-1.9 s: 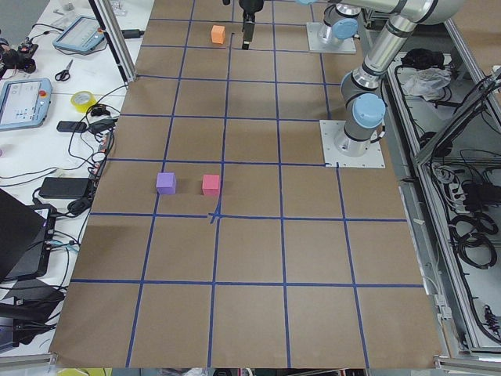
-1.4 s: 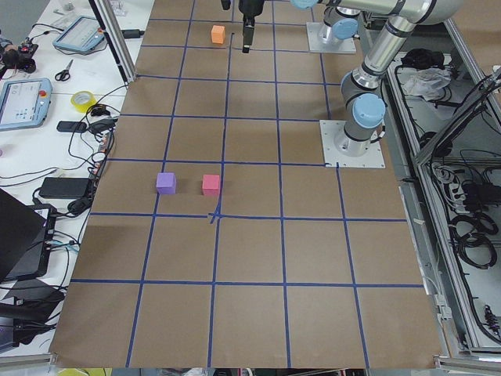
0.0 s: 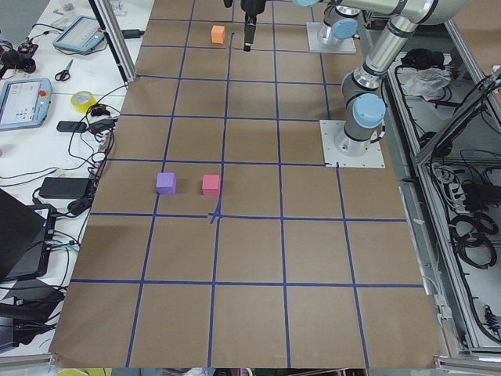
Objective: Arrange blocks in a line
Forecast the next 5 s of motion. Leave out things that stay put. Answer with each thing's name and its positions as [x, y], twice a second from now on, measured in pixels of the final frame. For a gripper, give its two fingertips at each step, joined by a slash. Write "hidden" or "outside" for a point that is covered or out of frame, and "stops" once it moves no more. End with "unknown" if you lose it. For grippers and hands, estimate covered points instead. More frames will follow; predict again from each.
orange block: [218, 34] [218, 34] [218, 34] [218, 34] [218, 34] [218, 34] [218, 34] [218, 34] [218, 34] [216, 37] [211, 42]
robot's right gripper: outside outside outside [232, 4]/outside [220, 18]/[223, 7] [217, 26]/[220, 16] [215, 34]/[218, 24] [216, 40]/[219, 30] [218, 42]/[221, 34] [216, 37]/[218, 31] [210, 40]/[212, 34]

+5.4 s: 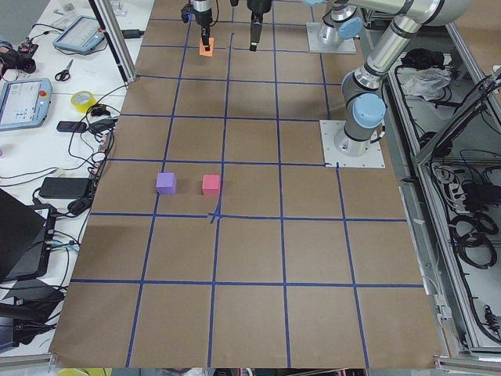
orange block: [207, 47] [207, 63] [207, 75] [207, 80] stops
robot's left gripper: [252, 52]/[252, 37] [252, 52]/[253, 37] [253, 51]/[253, 37] [254, 51]/[254, 36] [253, 51]/[254, 36] [252, 52]/[253, 37] [242, 54]/[243, 39] [220, 58]/[220, 44] [213, 70]/[214, 57] [210, 78]/[211, 66] [204, 81]/[207, 69]
robot's right gripper: [208, 57]/[208, 51] [208, 76]/[209, 69] [208, 83]/[209, 77] [207, 87]/[208, 79] [204, 71]/[206, 61] [207, 35]/[209, 25] [219, 4]/outside outside stops

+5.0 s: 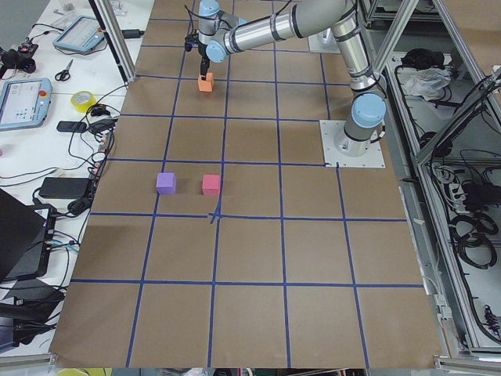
orange block: [206, 81] [206, 81] [206, 82] [205, 82] [202, 81] [197, 90] [187, 124] [187, 155] [188, 178] stops
robot's left gripper: [204, 81]/[207, 69] [202, 84]/[207, 73] [203, 88]/[208, 77] [205, 91]/[208, 81] [204, 89]/[206, 82] [197, 96]/[198, 89] [188, 128]/[188, 119] [190, 173]/[190, 162] [192, 188]/[192, 176] [187, 185]/[189, 173] [186, 184]/[189, 172]

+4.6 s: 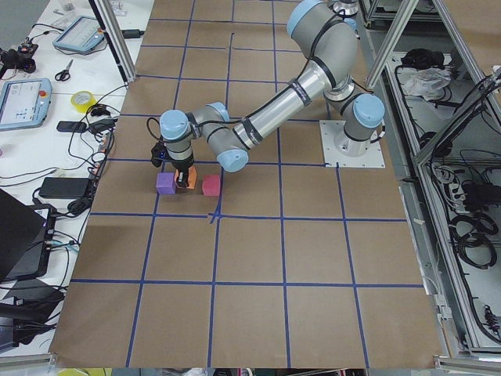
robot's left gripper: [186, 185]/[189, 173] [186, 183]/[189, 171] [187, 183]/[189, 171] [187, 183]/[188, 172] [186, 185]/[188, 173] [185, 186]/[187, 175] [185, 191]/[188, 180] [188, 193]/[190, 182] [185, 199]/[189, 181] [183, 184]/[187, 165] [200, 144]/[203, 124]

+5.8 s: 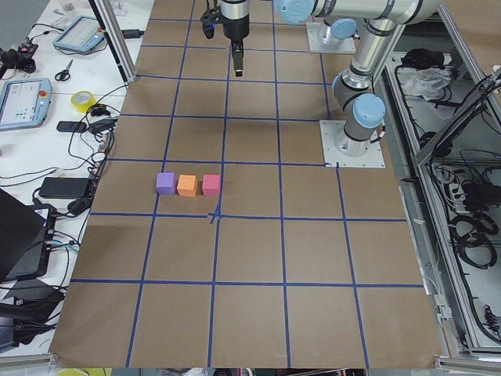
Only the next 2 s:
robot's left gripper: [237, 74]/[235, 56] [234, 49]/[231, 35] [238, 47]/[238, 33] [239, 49]/[239, 35] [241, 50]/[241, 36]

